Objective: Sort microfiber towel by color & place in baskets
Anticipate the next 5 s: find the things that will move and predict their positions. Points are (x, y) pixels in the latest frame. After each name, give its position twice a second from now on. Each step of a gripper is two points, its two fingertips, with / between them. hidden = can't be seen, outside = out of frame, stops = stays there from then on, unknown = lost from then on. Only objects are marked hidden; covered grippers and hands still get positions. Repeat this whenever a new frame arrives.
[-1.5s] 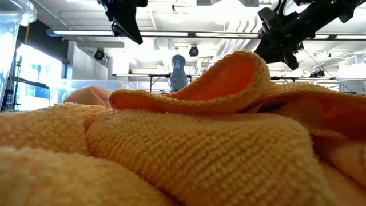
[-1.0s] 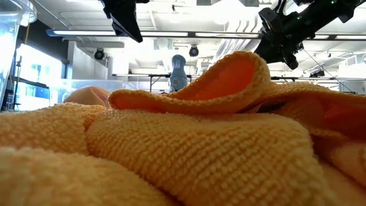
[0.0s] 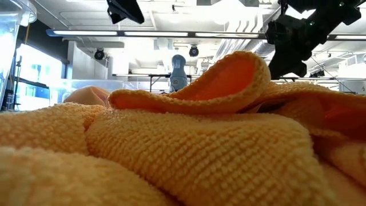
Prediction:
orange microfiber towel: hidden hidden hidden hidden hidden hidden hidden (255, 41) (252, 30) (248, 25) (241, 28)
robot's left gripper: (143, 22)/(143, 22) (150, 50)/(150, 50) (152, 60)/(152, 60) (147, 61)/(147, 61) (146, 59)/(146, 59) (168, 45)/(168, 45) (195, 28)/(198, 19) outside (250, 13)/(261, 1) (251, 20)/(263, 9) (250, 24)/(251, 23)
robot's right gripper: (265, 78)/(265, 80) (282, 64)/(282, 64) (324, 45)/(324, 45) (343, 71)/(345, 70) (324, 119)/(329, 116) (336, 141)/(336, 140) (278, 66)/(278, 67) (269, 31)/(269, 31) (262, 17)/(262, 17) outside outside/(255, 3)

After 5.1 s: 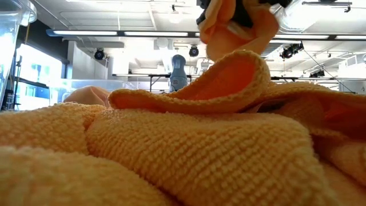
orange microfiber towel: (239, 29) (189, 43) (140, 57) (100, 70) (98, 77) (97, 84) (96, 90) (96, 92) (97, 91) (98, 88) (96, 86)
robot's left gripper: (246, 27)/(247, 26) (196, 22)/(196, 22) (134, 40)/(134, 40) (110, 75)/(110, 75) (107, 96)/(107, 96) (105, 96)/(106, 96) (99, 96)/(100, 96) (100, 101)/(100, 101) (102, 98)/(106, 98) (102, 88)/(111, 88) (94, 87)/(103, 86)
robot's right gripper: (261, 5)/(259, 10) (272, 17)/(270, 23) (264, 19)/(266, 25) (258, 18)/(264, 23) (257, 16)/(263, 21) (256, 20)/(263, 25) (258, 23)/(264, 27) stops

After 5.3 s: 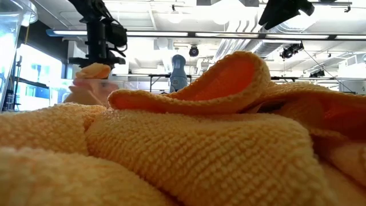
orange microfiber towel: (95, 85) (95, 85) (95, 85) (94, 85) (91, 84) (90, 87) (89, 92) (90, 96) (89, 93) stops
robot's left gripper: (94, 86)/(102, 86) (97, 84)/(106, 83) (95, 84)/(103, 84) (91, 87)/(103, 87) (97, 72)/(109, 70) (90, 68)/(102, 66) (82, 96)/(97, 96) (84, 108)/(98, 108) (83, 103)/(98, 103) (84, 79)/(98, 77) (99, 60)/(108, 56)
robot's right gripper: (260, 25)/(266, 29) (260, 25)/(266, 29) (260, 25)/(266, 29) (261, 26)/(266, 29) (262, 27)/(267, 30) (262, 27)/(267, 30) (261, 26)/(267, 30) (259, 25)/(265, 29) (259, 25)/(265, 29) (259, 25)/(265, 29) (255, 42)/(262, 45)

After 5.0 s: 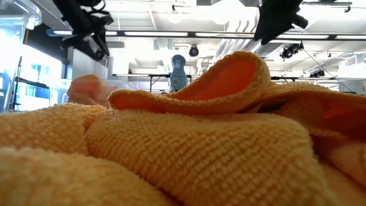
green microfiber towel: hidden hidden hidden hidden hidden hidden (262, 65) (245, 45) (246, 47) (248, 46) (251, 48)
robot's left gripper: (99, 60)/(108, 56) (124, 43)/(124, 42) (127, 38)/(127, 38) (126, 39)/(126, 38) (128, 38)/(128, 37) (153, 41)/(155, 33) (204, 16)/(210, 6) (252, 11)/outside (252, 25)/(264, 17) (253, 19)/(265, 13) (257, 17)/(270, 8)
robot's right gripper: (255, 42)/(262, 45) (261, 76)/(267, 75) (265, 105)/(269, 103) (265, 121)/(270, 119) (276, 143)/(280, 142) (265, 96)/(265, 97) (267, 51)/(267, 51) (264, 29)/(264, 29) (260, 22)/(260, 22) (260, 28)/(260, 28) (263, 33)/(263, 33)

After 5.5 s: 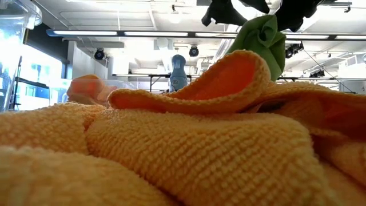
green microfiber towel: (255, 51) (254, 51) (246, 42) (240, 35) (242, 36) (216, 28) (137, 8) hidden hidden hidden hidden
robot's left gripper: (249, 24)/(266, 11) (251, 22)/(272, 6) (254, 19)/(276, 2) (247, 29)/(265, 19) (258, 22)/(259, 21) (239, 22)/(239, 22) outside outside outside outside outside
robot's right gripper: (264, 34)/(264, 34) (263, 35)/(263, 35) (251, 4)/(251, 4) (254, 0)/(254, 0) (259, 11)/(259, 13) (273, 7)/(271, 18) (283, 32)/(284, 40) (271, 42)/(274, 48) (265, 43)/(266, 44) (261, 40)/(261, 40) (259, 44)/(259, 44)

